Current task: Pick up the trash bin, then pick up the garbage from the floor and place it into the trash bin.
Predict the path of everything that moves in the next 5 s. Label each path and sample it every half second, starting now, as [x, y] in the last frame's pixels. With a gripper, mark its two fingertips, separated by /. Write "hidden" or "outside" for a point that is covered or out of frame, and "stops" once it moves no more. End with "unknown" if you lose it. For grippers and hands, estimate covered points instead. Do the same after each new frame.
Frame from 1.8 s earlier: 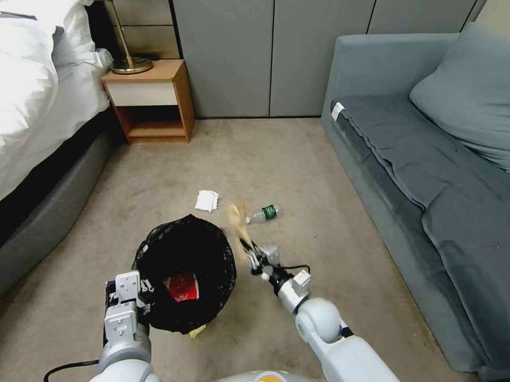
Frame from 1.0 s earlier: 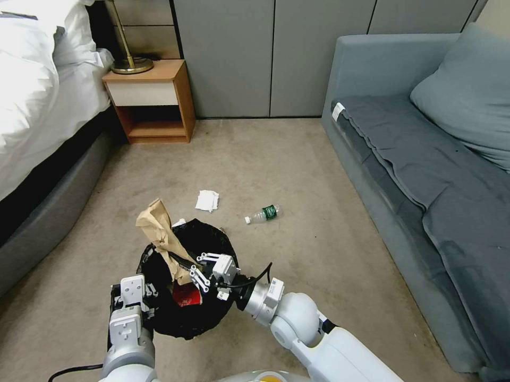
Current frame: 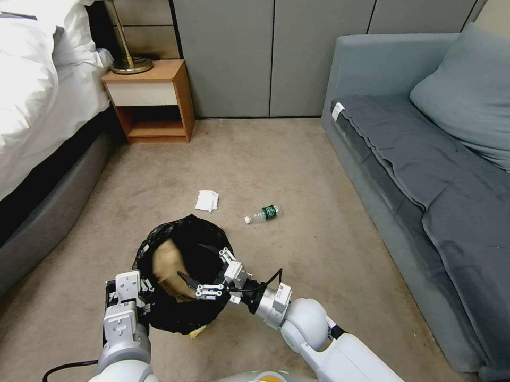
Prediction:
brown paper bag: [172, 271] [181, 287] [180, 287] [180, 286] [181, 284] [181, 284] stops
yellow snack wrapper: [194, 313] [194, 313] [194, 313] [198, 310] [213, 303] [239, 295] [253, 292] [253, 292] [253, 292] stops
clear water bottle with green label: [264, 214] [264, 214] [264, 214] [270, 215] [290, 217] [327, 224] [346, 230] stops
multicolored foil wrapper: hidden hidden hidden [215, 240] [234, 240] [267, 240] [283, 240] stops
robot's right gripper: [200, 247]/[180, 274] [207, 241]/[181, 281] [285, 195]/[244, 216] [301, 233]/[263, 245] [299, 224]/[261, 236] [296, 221]/[258, 235] [290, 225]/[256, 235] [268, 252]/[241, 260] [271, 274]/[246, 283] [271, 285]/[251, 293] [260, 290]/[253, 293]

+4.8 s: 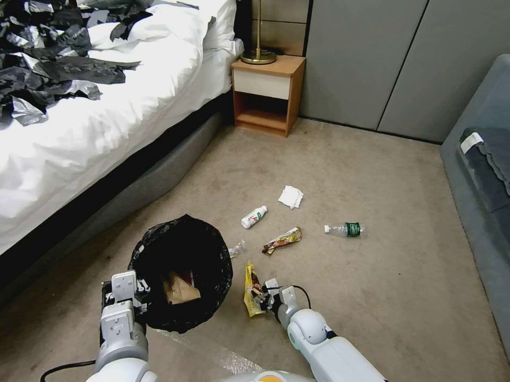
trash bin with black liner: [181, 274] [181, 273] [182, 271] [185, 273] [188, 274] [191, 276] [193, 276] [194, 275] [192, 274] stops
brown paper bag: [180, 289] [181, 287] [182, 286] [184, 287] [187, 289] [189, 290] [192, 290] [192, 290] stops
yellow snack wrapper: [253, 291] [255, 283] [256, 274] [241, 272] [226, 271] [213, 269] [205, 267] stops
clear water bottle with green label: [346, 230] [346, 230] [346, 230] [346, 230] [346, 230] [346, 230] [346, 230] [346, 230] [346, 230] [346, 230] [350, 241]
multicolored foil wrapper: [283, 240] [283, 240] [283, 240] [283, 240] [283, 240] [283, 240] [283, 240] [283, 240] [283, 240] [283, 240] [284, 252]
small white plastic wrapper: [234, 251] [234, 251] [234, 251] [234, 251] [234, 251] [234, 251] [234, 251] [234, 251] [234, 251] [234, 251] [233, 264]
robot's left gripper: [131, 269]/[131, 269] [131, 270]/[131, 270] [132, 267]/[133, 267] [136, 268]/[136, 268] [139, 270]/[139, 270] [141, 269]/[141, 269] [145, 269]/[145, 269] [148, 268]/[148, 268] [144, 267]/[144, 267] stops
robot's right gripper: [265, 288]/[252, 294] [252, 295]/[252, 295] [258, 274]/[258, 274] [243, 203]/[243, 203] [214, 259]/[214, 259] [219, 267]/[216, 272] [207, 252]/[191, 276] [218, 241]/[194, 276] [284, 204]/[247, 222] [336, 223]/[301, 228] [339, 223]/[304, 226]

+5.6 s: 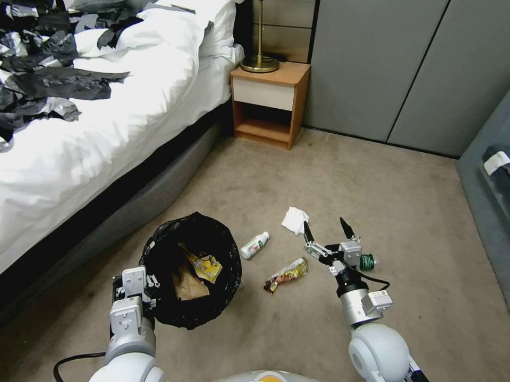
clear water bottle with green label: [357, 262] [358, 266] [359, 267] [359, 267] [359, 267] [359, 267] [359, 267] [357, 266] [351, 267] [310, 203] [233, 214]
robot's right gripper: [340, 219]/[306, 223] [346, 213]/[311, 219] [359, 204]/[327, 215] [353, 222]/[340, 248] [365, 248]/[355, 275] [361, 255]/[350, 280] [356, 254]/[345, 277] [360, 258]/[350, 271] [352, 266]/[347, 272] [314, 195]/[308, 199] [224, 202]/[216, 209]

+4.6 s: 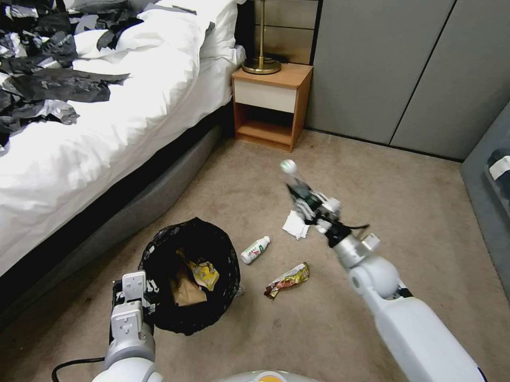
clear water bottle with green label: [300, 187] [217, 221] [202, 249] [201, 264] [197, 267] [194, 270] [193, 271] [192, 271] [191, 273] stops
robot's right gripper: [293, 180]/[286, 184] [212, 214]/[205, 222] [200, 246]/[194, 253] [207, 244]/[188, 267] [223, 204]/[193, 238] [301, 205]/[267, 229] [314, 213]/[284, 235] [301, 252]/[296, 286] [294, 273]/[292, 305] [287, 271]/[282, 300] [289, 280]/[286, 295]

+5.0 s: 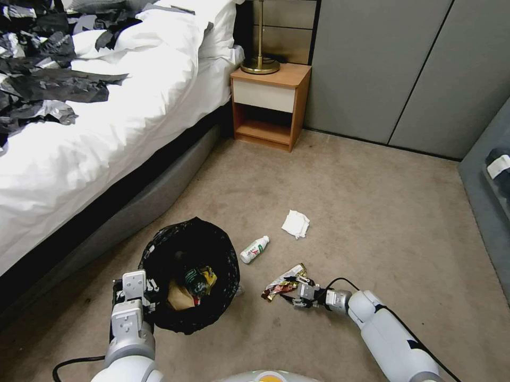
multicolored foil wrapper: [284, 282] [288, 282] [282, 243] [244, 221] [201, 249] [188, 268] [191, 268] [192, 266] [190, 264] stops
small white plastic wrapper: [232, 294] [232, 294] [232, 294] [232, 294] hidden hidden [232, 294] [232, 294] [233, 294] [243, 292] [269, 291]
robot's right gripper: [289, 280]/[286, 295] [289, 284]/[289, 284] [281, 251]/[281, 251] [253, 198]/[253, 198] [184, 262]/[184, 262] [190, 261]/[184, 269] [210, 248]/[189, 275] [283, 187]/[244, 213] [322, 215]/[284, 228] stops

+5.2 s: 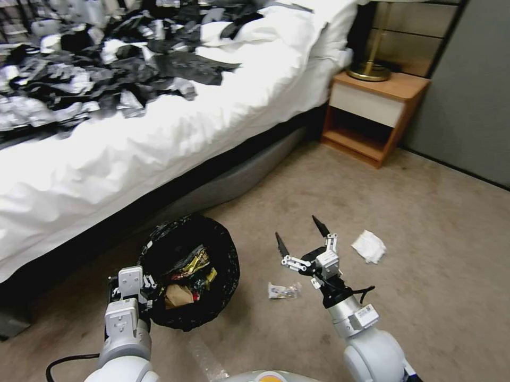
trash bin with black liner: [188, 272] [188, 273] [187, 271] [187, 273] [188, 273] [188, 272] [189, 272] [192, 272] [196, 275] [200, 278] [203, 278]
brown paper bag: [178, 295] [178, 296] [178, 294] [178, 295] [178, 295] [178, 295] [179, 294] [182, 294] [186, 297] [191, 300] [193, 299]
yellow snack wrapper: [204, 274] [203, 275] [202, 272] [202, 274] [203, 273] [203, 273] [204, 272] [207, 273] [211, 276] [215, 279] hidden
clear water bottle with green label: [196, 279] [195, 279] [194, 277] [194, 278] [195, 278] [195, 277] [196, 276] [199, 277] [203, 279] [208, 282] [209, 282]
multicolored foil wrapper: [189, 263] [188, 263] [187, 262] [187, 263] [188, 263] [189, 263] [190, 262] [193, 262] [198, 265] [202, 268] [206, 267]
small white plastic wrapper: [284, 291] [288, 292] [288, 292] [288, 292] [290, 289] [292, 284] [294, 267] [288, 238] [248, 228] [201, 249] [201, 269]
red packet: [189, 294] [188, 294] [187, 292] [187, 294] [188, 294] [188, 294] [189, 293] [192, 294] [196, 297] [200, 300] [203, 299]
robot's left gripper: [139, 264]/[140, 264] [138, 265]/[138, 265] [138, 263]/[139, 263] [139, 265]/[139, 265] [138, 266]/[138, 266] [139, 264]/[139, 264] [140, 264]/[141, 264] [142, 264]/[142, 264] [147, 267]/[147, 267] [154, 270]/[154, 270] [157, 268]/[158, 268]
robot's right gripper: [313, 218]/[277, 234] [294, 250]/[277, 280] [291, 271]/[281, 300] [284, 277]/[274, 305] [290, 286]/[281, 305] [291, 280]/[283, 294] [292, 275]/[291, 276] [291, 256]/[291, 257] [255, 206]/[255, 207] [193, 252]/[193, 252] [199, 252]/[192, 263]

